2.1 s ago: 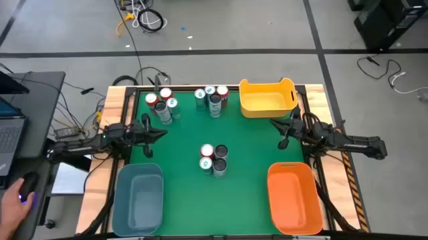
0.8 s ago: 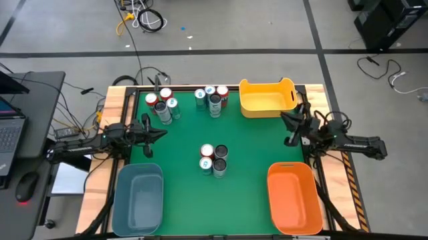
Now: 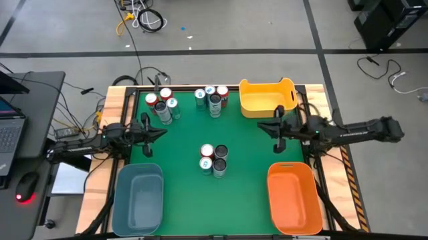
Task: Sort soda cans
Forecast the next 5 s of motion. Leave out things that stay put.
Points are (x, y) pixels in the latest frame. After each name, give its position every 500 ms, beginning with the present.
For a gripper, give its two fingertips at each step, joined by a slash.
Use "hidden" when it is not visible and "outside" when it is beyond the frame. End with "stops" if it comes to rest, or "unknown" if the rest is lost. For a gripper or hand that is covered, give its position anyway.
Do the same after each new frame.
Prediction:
silver soda can: (215, 106) (215, 106) (215, 106) (215, 106) (215, 106) (220, 104) (245, 97) (271, 89) hidden hidden hidden
robot's right gripper: (255, 125)/(255, 124) (235, 138)/(235, 131) (217, 116)/(223, 107) (211, 106)/(220, 95) (211, 105)/(219, 95) (211, 103)/(217, 96) (217, 101)/(223, 92) (269, 80)/(280, 75) (282, 83)/(293, 82) (283, 81)/(294, 81) (279, 81)/(289, 81)

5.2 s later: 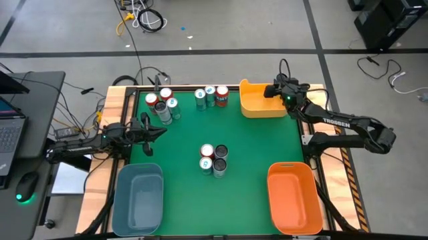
robot's right gripper: (275, 79)/(285, 79) (278, 75)/(288, 75) (279, 76)/(290, 77) (278, 82)/(290, 82) (276, 82)/(290, 81) (271, 75)/(286, 71) (237, 111)/(244, 100) (223, 147)/(228, 134) (216, 153)/(222, 138) stops

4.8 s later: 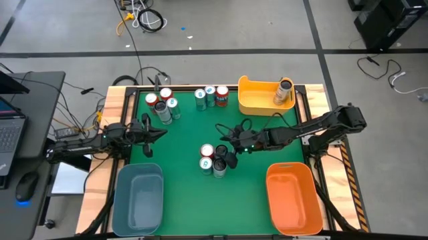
silver soda can: (221, 155) (221, 154) (221, 153) (222, 152) (222, 151) (222, 151) (221, 151) (223, 143) hidden hidden hidden
robot's right gripper: (215, 154)/(220, 140) (216, 154)/(221, 141) (216, 151)/(222, 138) (216, 148)/(221, 133) (219, 149)/(224, 133) (220, 153)/(225, 137) (218, 153)/(222, 140) (225, 136)/(229, 126) (268, 94)/(279, 87) (283, 91)/(295, 89) (281, 96)/(292, 95)

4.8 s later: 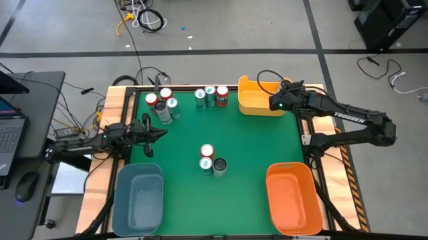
silver soda can: (219, 168) (219, 168) (219, 168) (219, 168) (219, 168) (219, 168) (219, 168) (219, 168) (219, 168) (224, 155) (249, 105)
robot's right gripper: (282, 95)/(293, 93) (279, 98)/(289, 98) (278, 99)/(289, 99) (276, 99)/(290, 99) (276, 94)/(289, 91) (241, 134)/(244, 123) (223, 163)/(222, 152) (216, 173)/(216, 156) (216, 172)/(217, 157) (219, 159)/(221, 148) (246, 94)/(256, 87)

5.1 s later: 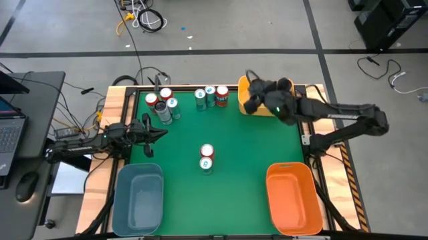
silver soda can: (255, 93) (265, 89) (267, 90) (269, 92) stops
robot's left gripper: (168, 132)/(168, 132) (168, 133)/(168, 133) (168, 133)/(169, 133) (168, 133)/(168, 133) (168, 133)/(169, 133) (169, 133)/(169, 134) (166, 128)/(166, 128) (166, 113)/(169, 117) (162, 106)/(170, 115) (154, 105)/(164, 114) (156, 102)/(166, 111)
robot's right gripper: (250, 87)/(260, 81) (259, 81)/(270, 77) (265, 82)/(275, 81) (267, 80)/(278, 80) (267, 80)/(279, 81) (266, 78)/(278, 78) (253, 78)/(264, 72) (241, 92)/(251, 84) (237, 97)/(246, 88) (236, 98)/(244, 89) (235, 100)/(243, 91)

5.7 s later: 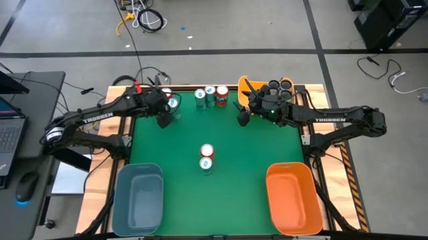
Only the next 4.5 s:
silver soda can: (163, 113) (184, 115) (205, 117) (223, 122) (232, 137) stops
robot's left gripper: (158, 103)/(165, 111) (160, 99)/(167, 107) (189, 92)/(194, 102) (224, 108)/(225, 119) (234, 124)/(233, 135) (235, 124)/(234, 138) (235, 124)/(234, 139) (236, 120)/(235, 135) (240, 119)/(237, 135) (215, 113)/(215, 130)
robot's right gripper: (234, 102)/(242, 93) (233, 102)/(242, 92) (239, 100)/(246, 90) (249, 104)/(256, 94) (251, 114)/(258, 103) (252, 113)/(258, 103) (252, 113)/(258, 103) (257, 111)/(265, 99) (254, 118)/(260, 105) (236, 130)/(242, 116)

